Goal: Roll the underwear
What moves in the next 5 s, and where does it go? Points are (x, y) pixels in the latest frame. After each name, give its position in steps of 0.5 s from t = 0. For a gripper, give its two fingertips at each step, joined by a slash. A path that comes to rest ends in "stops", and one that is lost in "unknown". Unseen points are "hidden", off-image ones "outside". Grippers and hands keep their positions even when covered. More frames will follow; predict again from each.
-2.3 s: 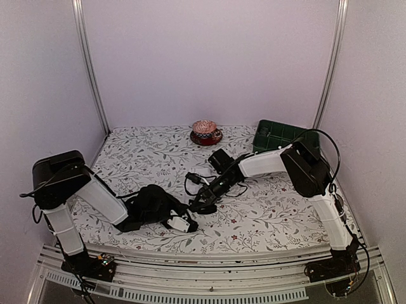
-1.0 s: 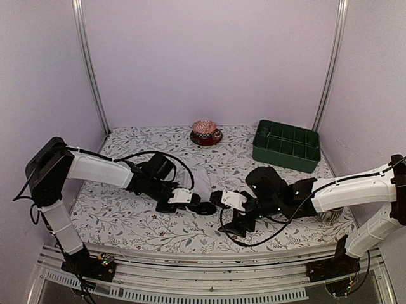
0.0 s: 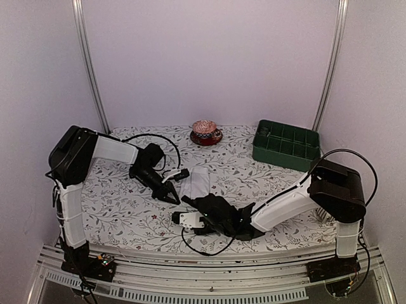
white underwear with black waistband: (196, 187) (196, 187) (196, 187) (195, 187) (193, 189) (193, 192) (194, 193) (197, 193) (203, 194) (215, 201) (224, 202)
robot's left gripper: (179, 202)/(179, 202) (179, 201)/(179, 202) (179, 201)/(179, 202) (178, 199)/(178, 203) (157, 187)/(160, 207) (165, 200)/(164, 223) (185, 205)/(181, 222) (187, 209)/(186, 213) (192, 210)/(192, 211) (208, 218)/(208, 218) (216, 221)/(216, 222)
robot's right gripper: (193, 221)/(194, 201) (187, 214)/(187, 201) (191, 209)/(192, 200) (191, 204)/(191, 203) (188, 212)/(188, 211) (192, 214)/(192, 213) (192, 214)/(192, 214) (192, 214)/(192, 214) (200, 215)/(203, 206) (223, 180)/(235, 162) (240, 184)/(252, 160)

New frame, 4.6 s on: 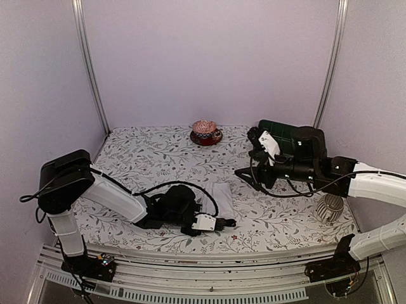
white underwear with black waistband: (218, 203) (226, 201) (226, 200) (226, 200) (226, 200) (226, 200) (226, 200) (222, 199) stops
robot's left gripper: (212, 222)/(212, 223) (216, 219)/(215, 220) (215, 217)/(215, 218) (215, 217)/(215, 218) (215, 217)/(215, 218) (215, 217)/(215, 218) (215, 217)/(215, 219) (201, 208)/(198, 226) (195, 210)/(193, 229) (203, 213)/(201, 230) (205, 210)/(203, 224)
robot's right gripper: (235, 173)/(247, 155) (233, 194)/(243, 169) (220, 225)/(222, 204) (222, 234)/(223, 218) (223, 228)/(224, 212) (223, 223)/(224, 213) (224, 217)/(224, 214) (222, 218)/(222, 216) stops

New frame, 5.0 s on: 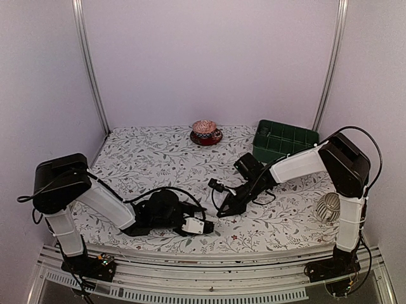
robot's left gripper: (205, 210)/(203, 224) (212, 208)/(210, 217) (214, 211)/(214, 212) (214, 218)/(214, 219) (215, 218)/(215, 219) (215, 216)/(214, 217) (214, 216)/(214, 218) (214, 216)/(213, 218) (202, 207)/(198, 223) (183, 195)/(180, 217) (186, 206)/(182, 228)
robot's right gripper: (219, 217)/(219, 216) (219, 217)/(219, 216) (220, 216)/(221, 214) (237, 193)/(250, 178) (234, 194)/(250, 166) (219, 230)/(220, 211) (222, 227)/(222, 213) (220, 216)/(221, 215) (215, 218)/(216, 217) (214, 218)/(214, 216) (211, 219)/(212, 218)

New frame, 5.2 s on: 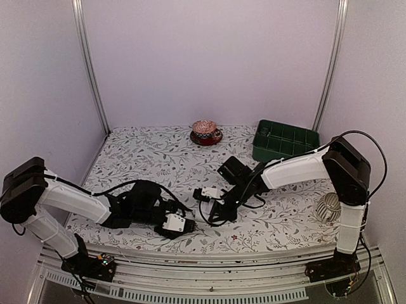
robot's left gripper: (191, 211)/(187, 232) (203, 216)/(200, 229) (204, 219)/(204, 220) (211, 220)/(211, 221) (213, 216)/(213, 217) (213, 214)/(213, 215) (212, 214)/(212, 215) (212, 214)/(212, 214) (212, 214)/(211, 215) (210, 210)/(208, 219) (196, 201)/(195, 220)
robot's right gripper: (210, 222)/(210, 220) (208, 223)/(208, 222) (210, 222)/(210, 221) (223, 225)/(227, 212) (234, 189)/(250, 167) (225, 207)/(237, 178) (218, 225)/(220, 205) (220, 224)/(221, 210) (221, 218)/(221, 213) (220, 216)/(221, 213) (219, 214)/(219, 212)

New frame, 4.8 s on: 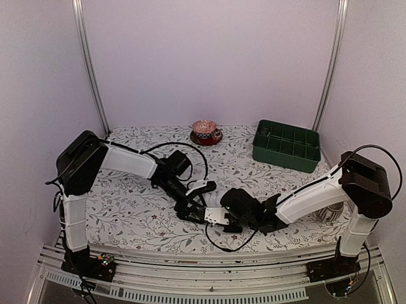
white underwear with black waistband: (218, 206) (215, 208) (211, 209) (209, 211) (213, 211) (217, 211) (216, 212) (214, 211) stops
robot's left gripper: (205, 208)/(203, 222) (191, 190)/(191, 214) (195, 204)/(193, 227) (198, 212)/(195, 227) (199, 215)/(198, 217) (204, 212)/(203, 215) (204, 213)/(204, 216) (207, 212)/(206, 214) (208, 209)/(208, 211) stops
robot's right gripper: (220, 215)/(220, 212) (217, 215)/(218, 212) (208, 218)/(208, 216) (205, 219)/(205, 217) (205, 219)/(206, 216) (216, 216)/(221, 200) (217, 217)/(225, 201) (222, 212)/(230, 196) (223, 208)/(230, 196) (221, 212)/(225, 202) (219, 208)/(220, 204)

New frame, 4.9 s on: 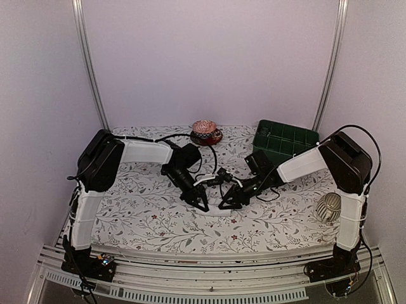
white underwear with black waistband: (213, 208) (213, 208) (215, 204) (236, 163) (259, 132) hidden hidden hidden hidden hidden (269, 177)
green divided organizer bin: (286, 146) (286, 146) (286, 146) (286, 146) (286, 146) (286, 146) (286, 146) (285, 147) (284, 147) (287, 155) (288, 164)
robot's left gripper: (207, 209)/(206, 210) (206, 208)/(206, 210) (198, 178)/(198, 196) (178, 170)/(185, 190) stops
robot's right gripper: (219, 209)/(221, 204) (220, 206)/(220, 206) (222, 199)/(222, 199) (243, 159)/(244, 159) (261, 120)/(262, 120) (265, 132)/(266, 132) (261, 137)/(263, 137) (259, 140)/(260, 141) (257, 145)/(258, 146) (263, 161)/(264, 161) (267, 176)/(268, 176)

